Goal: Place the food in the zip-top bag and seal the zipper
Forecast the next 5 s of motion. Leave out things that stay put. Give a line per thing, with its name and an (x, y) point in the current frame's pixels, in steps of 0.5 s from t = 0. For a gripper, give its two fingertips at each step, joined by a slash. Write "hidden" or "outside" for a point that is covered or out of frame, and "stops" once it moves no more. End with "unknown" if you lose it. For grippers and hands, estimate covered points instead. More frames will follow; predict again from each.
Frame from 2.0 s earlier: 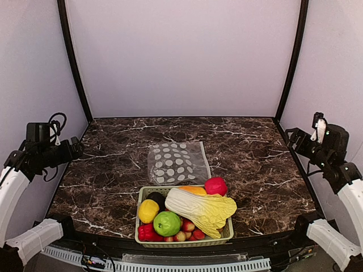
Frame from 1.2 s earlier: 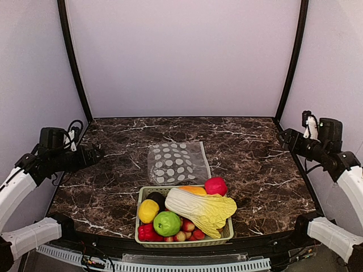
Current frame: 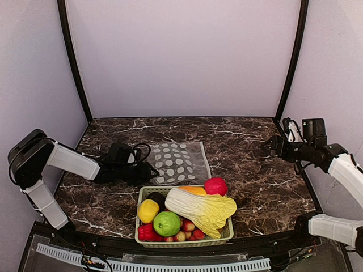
clear zip-top bag with white dots: (178, 163) (179, 163) (178, 159) (172, 146) (169, 141) (166, 138) (164, 142) (159, 164) (162, 173) stops
left gripper: (155, 169)/(158, 174) (155, 170)/(157, 173) (154, 162)/(155, 164) (150, 137)/(150, 139) (144, 126)/(144, 128) (141, 124)/(141, 126) (139, 129)/(138, 132) (131, 116)/(131, 118) (179, 152)/(179, 155) (190, 158)/(188, 162) (188, 160)/(186, 166)
right gripper: (261, 145)/(264, 151) (257, 145)/(259, 151) (248, 147)/(250, 152) (230, 149)/(232, 154) (195, 167)/(196, 171) (186, 167)/(187, 171) (192, 163)/(194, 167) (197, 159)/(199, 162) (197, 156)/(199, 159) stops

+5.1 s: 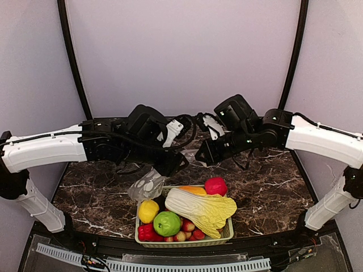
clear zip-top bag with white dots: (162, 173) (167, 167) (173, 161) (176, 161) (176, 162) (178, 162) (178, 162) (178, 162) (180, 163) stops
left gripper: (188, 160)/(186, 166) (182, 156)/(180, 160) (178, 148)/(177, 150) (178, 144)/(178, 147) (180, 146)/(179, 149) (181, 147)/(180, 150) (183, 146)/(182, 149) (186, 136)/(188, 144) (189, 122)/(196, 138) (200, 134)/(202, 142) (203, 140)/(202, 144)
right gripper: (195, 156)/(197, 159) (195, 150)/(196, 154) (208, 136)/(206, 145) (217, 130)/(211, 144) (212, 136)/(208, 148) (210, 138)/(208, 144) (210, 138)/(208, 144) (209, 141)/(207, 145) stops

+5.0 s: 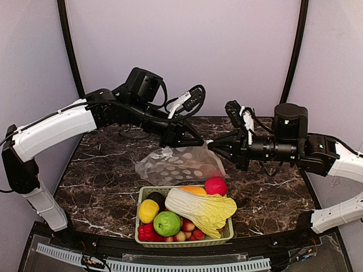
left gripper: (204, 141)/(202, 144) (205, 143)/(204, 146) (202, 142)/(201, 145) (201, 142)/(200, 145) (201, 141)/(201, 147) (202, 143)/(202, 149) (204, 146)/(203, 149) (203, 146)/(202, 149) (202, 145)/(201, 148) (200, 143)/(201, 148) (195, 138)/(200, 149)
right gripper: (209, 143)/(208, 147) (210, 142)/(209, 146) (208, 143)/(207, 147) (207, 143)/(206, 147) (206, 146)/(205, 150) (205, 148)/(204, 151) (205, 148)/(204, 151) (204, 149)/(204, 152) (203, 150)/(203, 154) (203, 152)/(203, 155) (204, 156)/(203, 159)

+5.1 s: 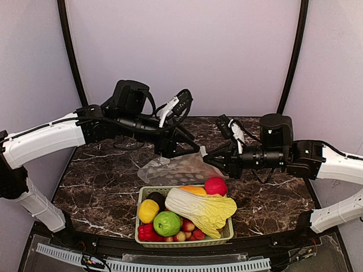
clear zip-top bag with white dots: (179, 169) (179, 171) (179, 172) (178, 171) (177, 170) (176, 169) (176, 166) (176, 165) (176, 164) (172, 162) (165, 158)
left gripper: (195, 138)/(200, 150) (199, 147)/(201, 155) (203, 154)/(202, 157) (204, 151)/(202, 154) (203, 149)/(202, 151) (202, 146)/(201, 149) (201, 141)/(200, 144) (200, 138)/(199, 142) (196, 136)/(195, 139) (190, 131)/(189, 134) (183, 122)/(182, 126)
right gripper: (204, 156)/(203, 160) (203, 158)/(202, 161) (202, 159)/(202, 162) (202, 158)/(201, 162) (201, 156)/(201, 160) (200, 154)/(200, 157) (200, 152)/(200, 156) (200, 151)/(200, 155) (198, 150)/(198, 153) (196, 152)/(196, 156) (195, 162)/(196, 165)

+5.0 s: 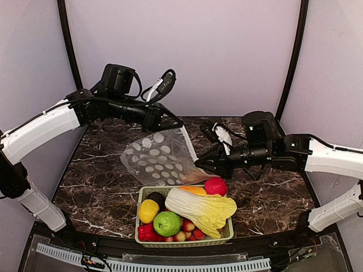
clear zip-top bag with white dots: (164, 158) (163, 158) (164, 158) (163, 157) (163, 157) (164, 158) (164, 158) (163, 156) (161, 154) (159, 152) (156, 150)
left gripper: (183, 122)/(182, 126) (183, 120)/(182, 124) (183, 121)/(182, 124) (181, 120)/(180, 124) (181, 120)/(180, 124) (181, 121)/(180, 124) (179, 121)/(178, 124) (176, 117)/(174, 120) (171, 113)/(170, 115) (165, 108)/(165, 111) (160, 104)/(160, 107)
right gripper: (195, 162)/(196, 165) (210, 152)/(206, 163) (205, 152)/(202, 162) (201, 151)/(200, 158) (199, 155)/(198, 159) (198, 156)/(198, 160) (200, 161)/(200, 164) (203, 167)/(203, 169) (205, 170)/(205, 172) (206, 172)/(207, 175) (207, 172)/(207, 175)

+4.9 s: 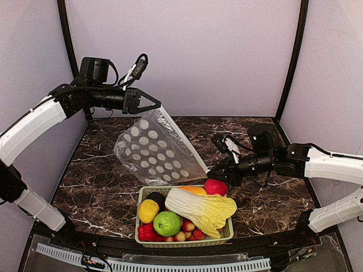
clear zip-top bag with white dots: (157, 150) (155, 152) (154, 154) (155, 155) (155, 155) (155, 155) (154, 155) (174, 145) (202, 130) (207, 132) (209, 137)
left gripper: (161, 103)/(160, 106) (160, 108)/(159, 111) (159, 113)/(159, 117) (160, 113)/(159, 117) (160, 113)/(159, 116) (161, 114)/(159, 117) (161, 115)/(159, 118) (155, 111)/(154, 114) (147, 105)/(147, 108) (164, 117)/(163, 120) (184, 131)/(184, 134)
right gripper: (207, 173)/(208, 176) (205, 166)/(206, 170) (203, 159)/(204, 164) (200, 158)/(202, 162) (197, 157)/(199, 161) (192, 154)/(194, 159) (186, 149)/(189, 155) (199, 138)/(202, 143) (221, 124)/(223, 128) (215, 127)/(217, 130) (206, 133)/(207, 136)

